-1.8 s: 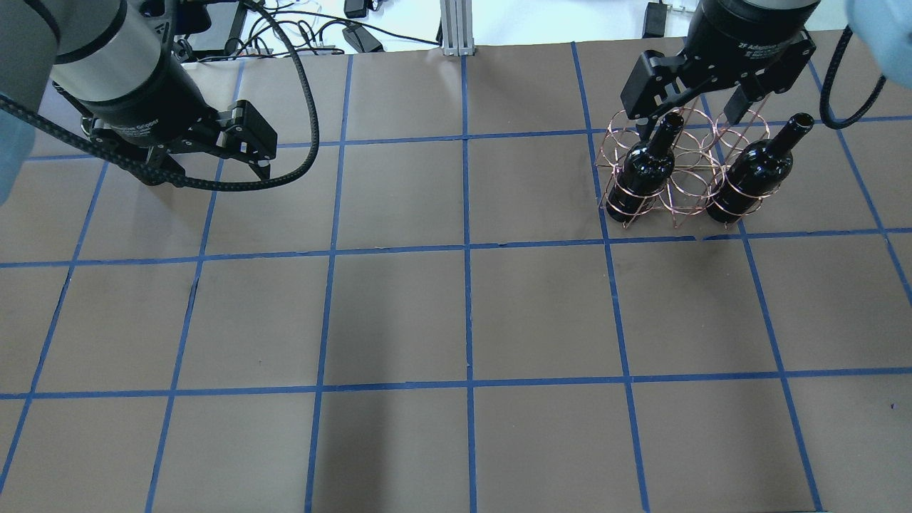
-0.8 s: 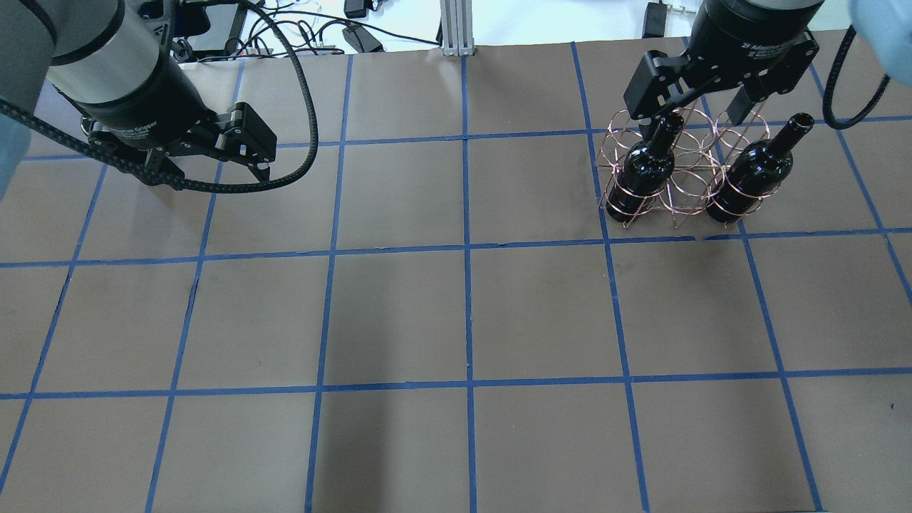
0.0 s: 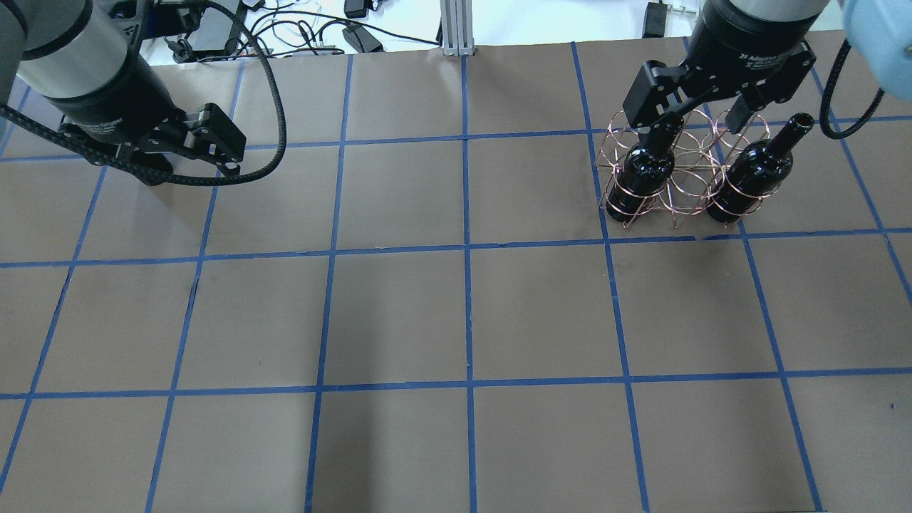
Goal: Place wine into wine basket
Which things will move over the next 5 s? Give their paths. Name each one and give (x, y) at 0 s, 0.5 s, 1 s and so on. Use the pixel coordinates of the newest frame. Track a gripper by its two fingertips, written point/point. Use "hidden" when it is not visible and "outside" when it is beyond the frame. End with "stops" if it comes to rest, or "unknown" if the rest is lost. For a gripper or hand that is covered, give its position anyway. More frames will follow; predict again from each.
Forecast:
dark wine bottle: (123, 140) (123, 140) (123, 140) (123, 140) (123, 140) (123, 140) (123, 140) (126, 140) (132, 141) (143, 143) (233, 168)
robot's left gripper: (157, 178)/(234, 175) (82, 149)/(152, 144) (13, 102)/(80, 96) (10, 89)/(70, 83) (35, 90)/(89, 84) (52, 93)/(103, 87) (57, 96)/(106, 90) (74, 102)/(97, 99) (73, 101)/(91, 99) (90, 99)/(109, 97) (178, 115)/(197, 111)

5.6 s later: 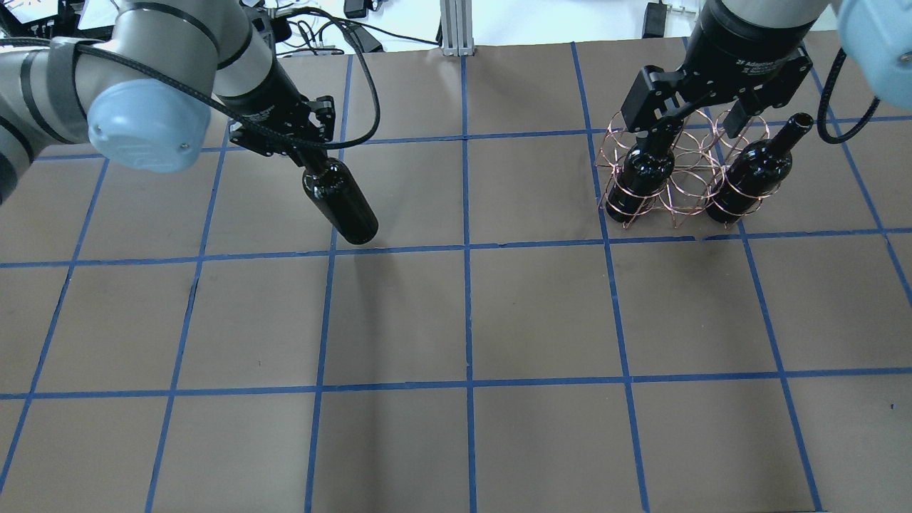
dark wine bottle: (338, 197) (361, 219) (383, 241) stops
robot's left gripper: (302, 160)/(323, 155) (352, 192)/(373, 188) (357, 206)/(378, 202) (357, 212)/(381, 209) (322, 175)/(385, 164) (217, 112)/(285, 98) (99, 109)/(167, 99) (81, 118)/(147, 109) (84, 123)/(148, 116) (83, 127)/(148, 120) (68, 129)/(136, 123)
robot's right gripper: (644, 146)/(725, 133) (644, 146)/(725, 133) (644, 146)/(725, 133) (644, 147)/(725, 134) (642, 146)/(723, 134) (606, 141)/(688, 135) (475, 163)/(552, 164) (356, 207)/(427, 213) (340, 228)/(405, 233) (342, 228)/(404, 231) (347, 217)/(409, 220)

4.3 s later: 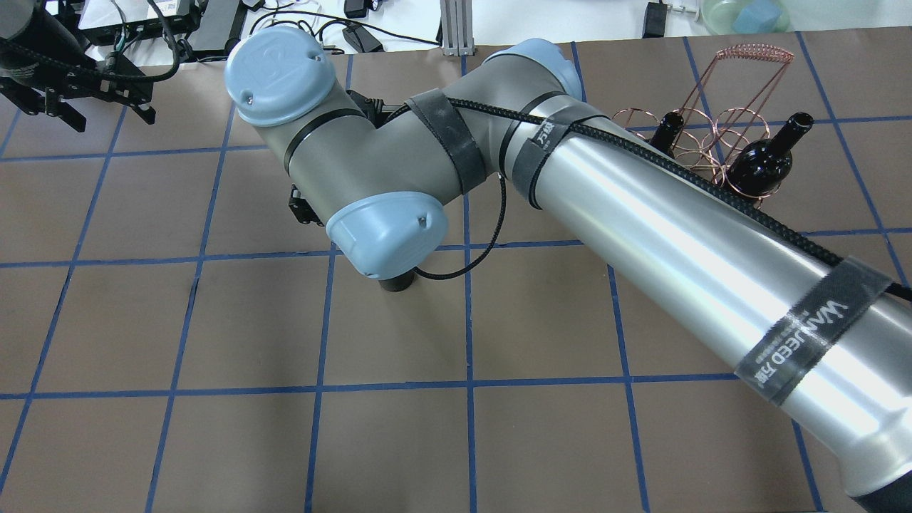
dark wine bottle: (385, 248) (385, 248) (385, 248) (385, 248) (385, 248) (385, 248) (411, 238) (452, 223) (622, 197) (738, 172) (752, 125)
robot's left gripper: (85, 125)/(149, 118) (71, 128)/(139, 122) (69, 131)/(137, 125) (63, 126)/(133, 120) (31, 123)/(106, 116) (31, 128)/(107, 121) (42, 131)/(119, 125) (47, 142)/(124, 135) (112, 149)/(189, 139) (174, 172)/(250, 162) (195, 188)/(270, 178)
robot's right gripper: (340, 227)/(403, 232) (345, 223)/(407, 226) (351, 212)/(412, 215) (354, 215)/(409, 218) (358, 218)/(402, 221) (363, 220)/(396, 221) (370, 218)/(391, 219) (436, 185)/(460, 187) (619, 143)/(650, 142) (751, 116)/(785, 112) (787, 64)/(818, 60)

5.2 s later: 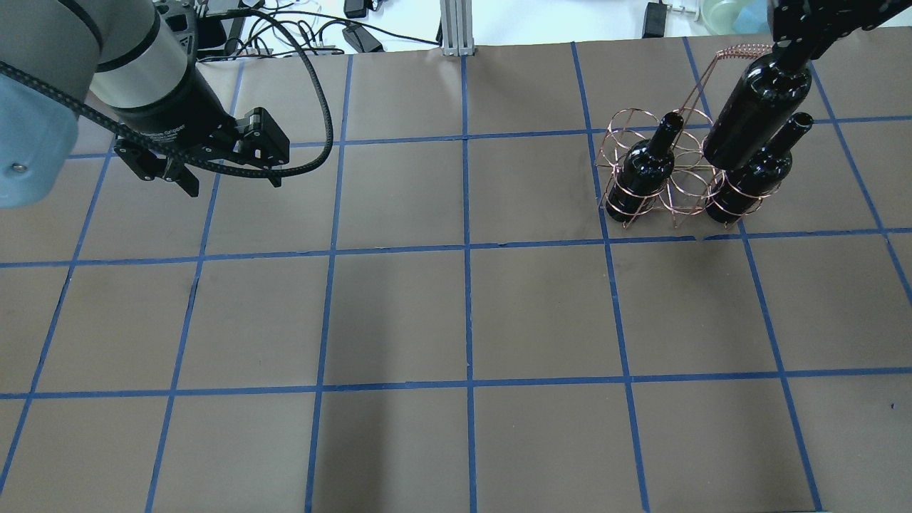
dark wine bottle: (757, 110) (732, 103) (734, 115) (733, 125) (729, 131) (725, 136) (720, 141) (713, 151) (707, 162) (701, 171) (700, 174)
robot's right gripper: (782, 55)/(812, 52) (757, 47)/(785, 45) (755, 62)/(781, 59) (757, 74)/(783, 72) (751, 81)/(776, 79) (746, 85)/(771, 83) (743, 90)/(767, 88) (733, 107)/(756, 105) (724, 118)/(746, 116) (716, 133)/(737, 132) (712, 135)/(739, 133)

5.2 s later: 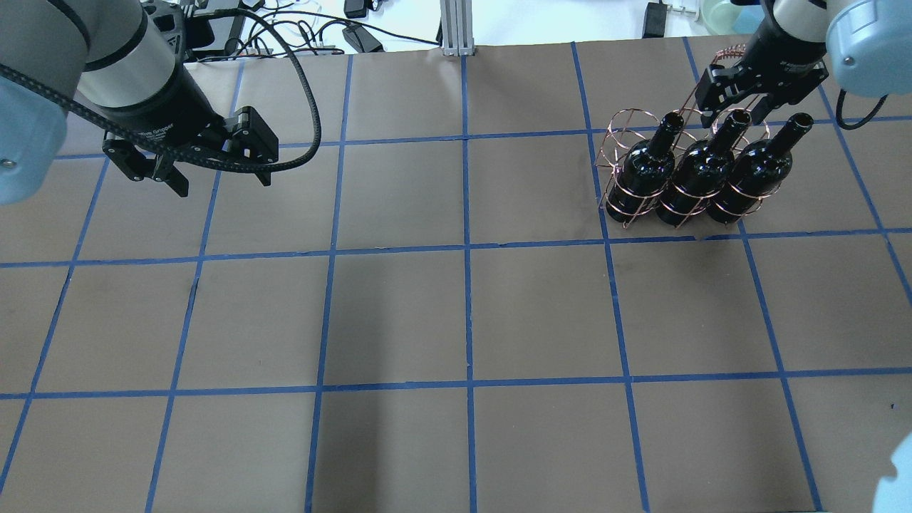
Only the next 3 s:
robot's left gripper: (190, 190)/(265, 180) (169, 188)/(246, 175) (164, 187)/(241, 174) (173, 185)/(250, 174) (179, 182)/(255, 172) stops
robot's right gripper: (710, 124)/(752, 121) (679, 92)/(752, 92) (599, 123)/(678, 123) (608, 123)/(688, 122) (623, 116)/(706, 116) stops

